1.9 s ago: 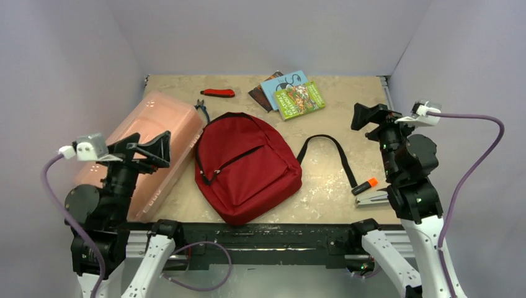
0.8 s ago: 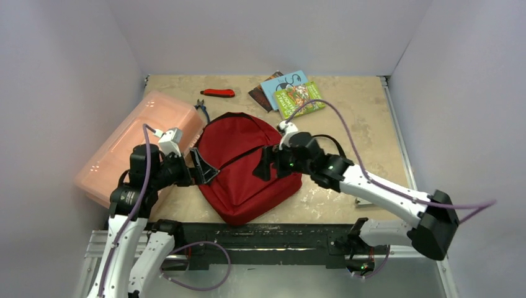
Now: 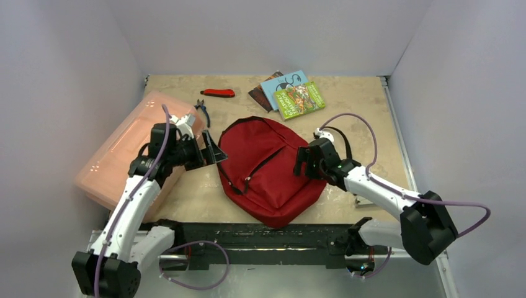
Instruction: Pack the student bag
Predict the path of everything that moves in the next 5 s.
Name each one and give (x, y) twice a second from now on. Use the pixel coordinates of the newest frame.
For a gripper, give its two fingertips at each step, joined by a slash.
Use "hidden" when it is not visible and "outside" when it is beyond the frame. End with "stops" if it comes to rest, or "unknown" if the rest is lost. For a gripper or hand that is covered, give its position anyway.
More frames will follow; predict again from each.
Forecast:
red backpack: (270, 171) (251, 173) (248, 173) (253, 175) stops
robot's left gripper: (209, 163)/(227, 157) (215, 167)/(231, 161) (226, 171)/(241, 167) (237, 171)/(252, 169) (194, 173)/(214, 167) (194, 183)/(214, 175) (197, 185)/(216, 177) (197, 185)/(217, 177) (197, 186)/(217, 178) (208, 196)/(223, 187) (217, 197)/(226, 191)
robot's right gripper: (294, 170)/(313, 172) (270, 171)/(288, 165) (275, 171)/(296, 165) (272, 162)/(292, 154) (225, 188)/(237, 178) (236, 194)/(237, 175) (230, 195)/(225, 181) (229, 198)/(223, 187) (222, 184)/(222, 184) (225, 176)/(225, 176) (227, 177)/(227, 177)

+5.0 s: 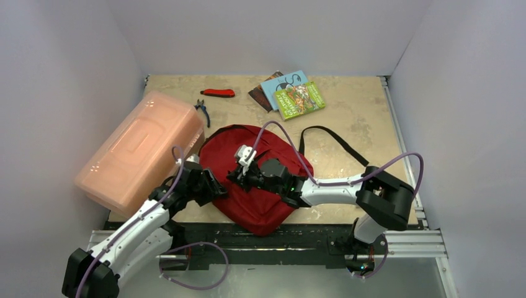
black highlighter with orange cap: hidden hidden (365, 186) (365, 186) (365, 186) (365, 186) (365, 186) (365, 186) (365, 186) (362, 185) (336, 168)
robot's left gripper: (217, 197)/(225, 192) (219, 192)/(219, 192) (214, 192)/(214, 192) (210, 194)/(212, 193) (210, 187)/(225, 182) (225, 189)/(241, 185) (227, 189)/(243, 187) (232, 181)/(248, 178) (233, 183)/(250, 178) (235, 181)/(251, 176) (229, 182)/(245, 178)
robot's right gripper: (227, 176)/(227, 176) (242, 160)/(242, 160) (266, 141)/(266, 141) (273, 134)/(278, 133) (260, 150)/(280, 145) (278, 150)/(298, 156) (355, 144)/(372, 162) (369, 165)/(380, 179) (366, 170)/(375, 184) (365, 176)/(370, 183) (339, 159)/(343, 161)

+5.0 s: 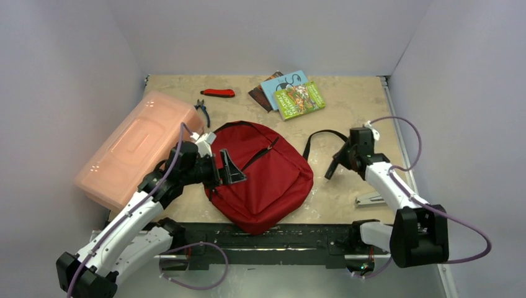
black highlighter with orange cap: (334, 166) (295, 163) (257, 159) (237, 159) (222, 160) (213, 162) (214, 165) (240, 169) (252, 168) (253, 169) hidden
robot's left gripper: (229, 181)/(245, 178) (245, 175)/(255, 171) (245, 174)/(253, 174) (242, 172)/(246, 172) (225, 174)/(225, 174) (213, 176)/(214, 175) (214, 180)/(215, 180) (234, 183)/(235, 183) (248, 178)/(249, 178) (251, 179)/(252, 179) (244, 173)/(254, 175)
robot's right gripper: (336, 157)/(339, 160) (269, 139)/(271, 141) (248, 150)/(251, 152) (247, 151)/(249, 154) (245, 145)/(263, 151) (258, 158)/(274, 165) (253, 167)/(263, 171) (265, 173)/(265, 173) (260, 172)/(260, 172) stops

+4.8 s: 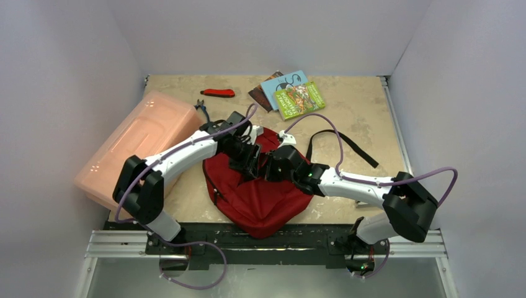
grey and black stapler: (376, 198) (376, 198) (376, 198) (376, 198) (376, 198) (376, 198) (373, 194) (352, 169) (333, 148) (326, 147) (324, 151)
robot's left gripper: (248, 175)/(257, 177) (247, 168)/(254, 169) (238, 171)/(250, 172) (233, 170)/(247, 172) (232, 173)/(246, 176) (233, 174)/(247, 177) (235, 175)/(249, 176) (240, 176)/(253, 176) (245, 173)/(258, 172) stops
robot's right gripper: (259, 172)/(259, 172) (259, 173)/(259, 173) (259, 161)/(279, 163) (356, 153)/(371, 173) (372, 182)/(382, 204) (376, 185)/(383, 206) (373, 187)/(378, 200) (349, 164)/(349, 164) (334, 147)/(334, 147) (326, 150)/(327, 150) (316, 149)/(336, 154)

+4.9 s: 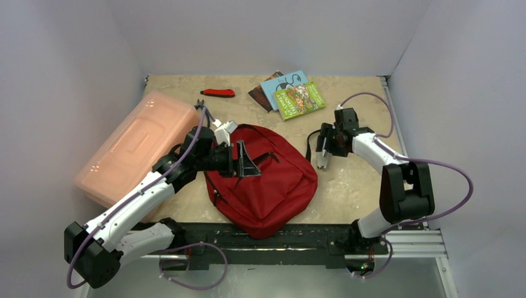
grey and black stapler: (324, 151) (323, 151) (325, 152) (289, 160) (253, 168) (245, 162) (240, 162) (216, 164) (210, 167) (212, 169) (217, 168)
robot's left gripper: (248, 174)/(260, 173) (248, 175)/(260, 174) (248, 176)/(259, 175) (251, 171)/(260, 169) (242, 154)/(249, 153) (243, 154)/(248, 153) (239, 155)/(242, 156) (214, 156)/(222, 156) (208, 162)/(216, 162) (209, 163)/(217, 163) (213, 164)/(221, 164)
robot's right gripper: (317, 149)/(333, 154) (312, 156)/(333, 159) (320, 156)/(328, 157) (288, 136)/(293, 135) (255, 175)/(253, 173) (247, 172)/(244, 170) (241, 173)/(239, 172) (237, 154)/(249, 156) (253, 148)/(268, 156) (259, 160)/(272, 166) (264, 164)/(264, 164)

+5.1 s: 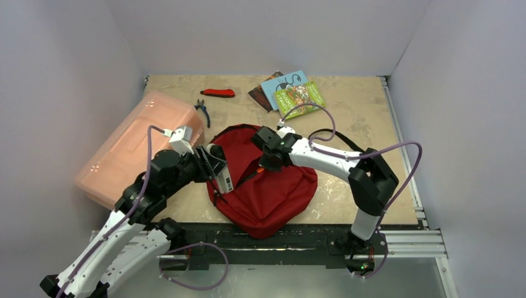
grey and black stapler: (219, 168) (238, 154) (245, 151) (248, 157) (251, 164) (254, 168) (255, 168) hidden hidden hidden hidden
robot's left gripper: (218, 163)/(225, 162) (233, 148)/(240, 145) (243, 148)/(250, 146) (250, 172)/(257, 170) (245, 177)/(260, 176) (239, 170)/(253, 171) (245, 167)/(247, 167) (251, 168)/(251, 168) stops
robot's right gripper: (266, 166)/(266, 166) (258, 164)/(258, 164) (256, 163)/(256, 163) (258, 160)/(258, 160) (260, 161)/(260, 161) (261, 163)/(264, 163) (269, 153)/(277, 154) (255, 168)/(256, 167) (254, 167)/(257, 166) (274, 149)/(282, 147) (269, 159)/(273, 157)

